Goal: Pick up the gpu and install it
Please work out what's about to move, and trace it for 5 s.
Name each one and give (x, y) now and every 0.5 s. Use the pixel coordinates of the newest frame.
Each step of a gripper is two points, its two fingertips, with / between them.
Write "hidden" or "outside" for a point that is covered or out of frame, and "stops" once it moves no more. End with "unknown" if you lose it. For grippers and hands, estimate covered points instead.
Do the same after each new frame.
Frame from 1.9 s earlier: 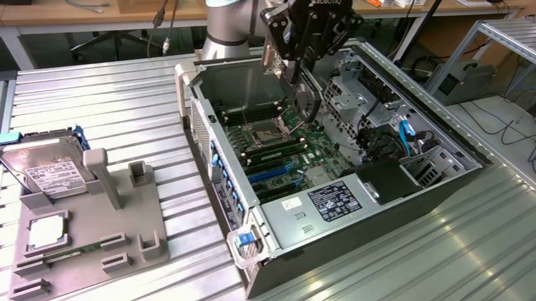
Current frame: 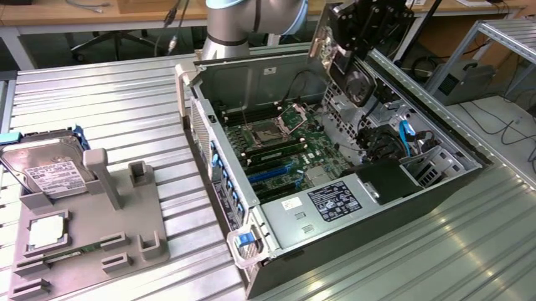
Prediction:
graphics card with black fan: (344, 65) (358, 64) (367, 62) (371, 62) stops
gripper: (354, 66)/(345, 68) (369, 63)/(361, 64) (380, 61)/(372, 62) (383, 60)/(375, 61) stops

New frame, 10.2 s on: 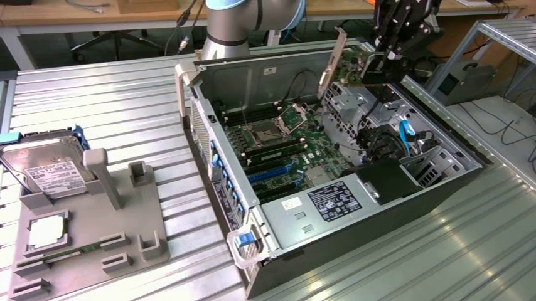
graphics card with black fan: (366, 66) (366, 67) (365, 68) (359, 69) (354, 73) (348, 77) (341, 81) (335, 84) (330, 86) (324, 88) (318, 90)
gripper: (378, 61)/(384, 67) (378, 62)/(384, 67) (377, 62)/(382, 67) (372, 62)/(378, 68) (367, 66)/(372, 72) (360, 71)/(366, 77) (352, 75)/(357, 81) (346, 78)/(351, 84) (342, 79)/(347, 86) (336, 81)/(341, 88) (328, 84)/(333, 90)

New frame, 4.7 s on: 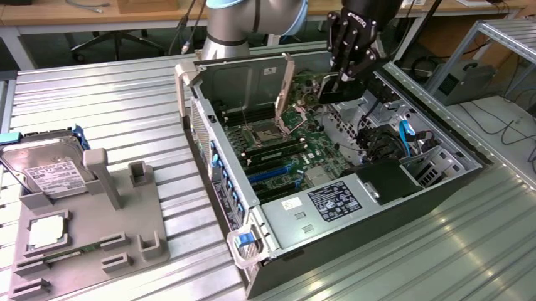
graphics card with black fan: (322, 89) (315, 91) (309, 93) (305, 95) (304, 97) (303, 100) (301, 103) (300, 107) (299, 111) (298, 114) (297, 117)
gripper: (333, 82)/(338, 89) (326, 85)/(330, 91) (319, 86)/(324, 93) (316, 88)/(320, 94) (315, 88)/(320, 94) (314, 91)/(319, 98) (312, 96)/(317, 103) (311, 100)/(316, 106) (310, 102)/(315, 109) (309, 105)/(313, 112) (307, 108)/(312, 115)

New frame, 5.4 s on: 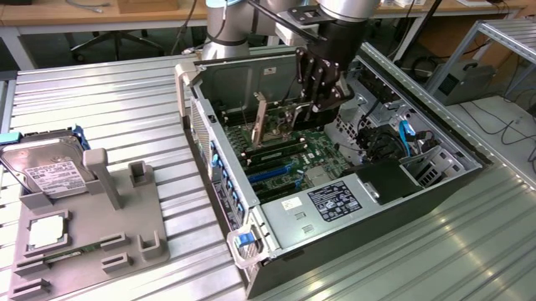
graphics card with black fan: (296, 120) (294, 122) (293, 124) (292, 126) (292, 129) (291, 130) (291, 133) (290, 134) stops
gripper: (307, 111)/(311, 117) (305, 114)/(310, 120) (304, 116)/(309, 123) (303, 118)/(308, 125) (303, 120)/(307, 127) (302, 123)/(306, 129) (301, 124)/(306, 131) (301, 126)/(305, 133) stops

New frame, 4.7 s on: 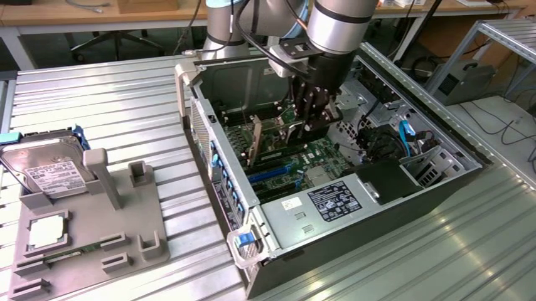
graphics card with black fan: (289, 137) (287, 138) (285, 138) (284, 139) (283, 140) (283, 141) (283, 141) (283, 142) stops
gripper: (299, 128)/(304, 135) (297, 129)/(302, 135) (295, 129)/(299, 136) (293, 130)/(298, 137) (293, 132)/(297, 139) (293, 133)/(297, 139) (293, 133)/(297, 139) (292, 134)/(297, 141) (292, 135)/(296, 141) (291, 136)/(296, 142) (290, 139)/(295, 145)

